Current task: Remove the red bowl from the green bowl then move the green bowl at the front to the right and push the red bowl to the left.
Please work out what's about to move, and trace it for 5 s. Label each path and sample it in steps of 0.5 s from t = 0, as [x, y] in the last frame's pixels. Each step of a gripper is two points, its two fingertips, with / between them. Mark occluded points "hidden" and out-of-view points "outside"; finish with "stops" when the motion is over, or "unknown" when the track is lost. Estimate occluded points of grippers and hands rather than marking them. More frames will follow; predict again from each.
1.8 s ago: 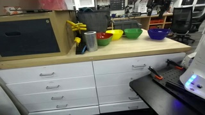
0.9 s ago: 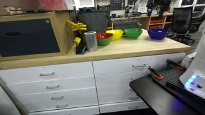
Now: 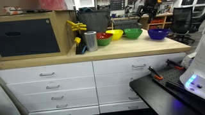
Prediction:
gripper: [148, 24]/[138, 23] [135, 31]/[127, 30] [125, 36]/[117, 35] [118, 33]/[110, 32] [116, 34]/[108, 33] [112, 34]/[108, 34] [111, 33]/[110, 33] [111, 33]/[111, 33] [110, 31]/[110, 31] [111, 25]/[111, 25] [115, 16]/[115, 15]

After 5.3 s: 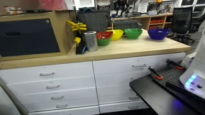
red bowl: [104, 36] [104, 36] [104, 36] [104, 36] [104, 36] [103, 36] [102, 35] [106, 32] [111, 29] [122, 30] [135, 33]
gripper: [120, 16]/[117, 16] [125, 23]/[117, 23] [122, 31]/[114, 31] [117, 32]/[109, 31] [117, 32]/[109, 31] [113, 34]/[109, 33] [110, 33]/[110, 33] [112, 30]/[112, 30] [119, 24]/[119, 24] [130, 25]/[130, 25] [142, 26]/[142, 26]

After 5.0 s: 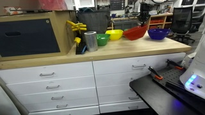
red bowl: [135, 33] [144, 34] [147, 36] [150, 39] stops
gripper: [142, 26]/[142, 26] [152, 27]/[152, 28] [156, 29]/[156, 29] [160, 28]/[156, 28] [152, 25]/[143, 26] [139, 30]/[130, 30] [130, 34]/[121, 33] [121, 34]/[113, 31] [118, 38]/[110, 35] [112, 39]/[105, 36] [112, 40]/[109, 39]

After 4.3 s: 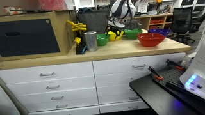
red bowl: [151, 39] [151, 39] [151, 39] [151, 39] [153, 39] [155, 39] [156, 39] stops
green bowl: [101, 40] [103, 40] [104, 40] [108, 39] [116, 39] [123, 39] [126, 39] stops
gripper: [115, 39]/[107, 36] [111, 40]/[106, 38] [112, 39]/[112, 39] [117, 39]/[117, 39] [127, 37]/[127, 37] [136, 37]/[134, 37] [138, 37]/[131, 37] [136, 33]/[126, 32] [146, 30]/[136, 30] [157, 29]/[153, 29] [149, 36]/[149, 36]

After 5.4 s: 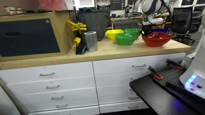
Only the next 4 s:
red bowl: [157, 39] [154, 39] [152, 39] [150, 39] [148, 39] [146, 38] stops
gripper: [145, 39]/[145, 39] [143, 39]/[143, 39] [142, 38]/[142, 38] [141, 35]/[140, 35] [137, 33]/[134, 35] [138, 23]/[131, 28] [135, 26]/[126, 28] [133, 21]/[123, 22] [133, 16]/[122, 17]

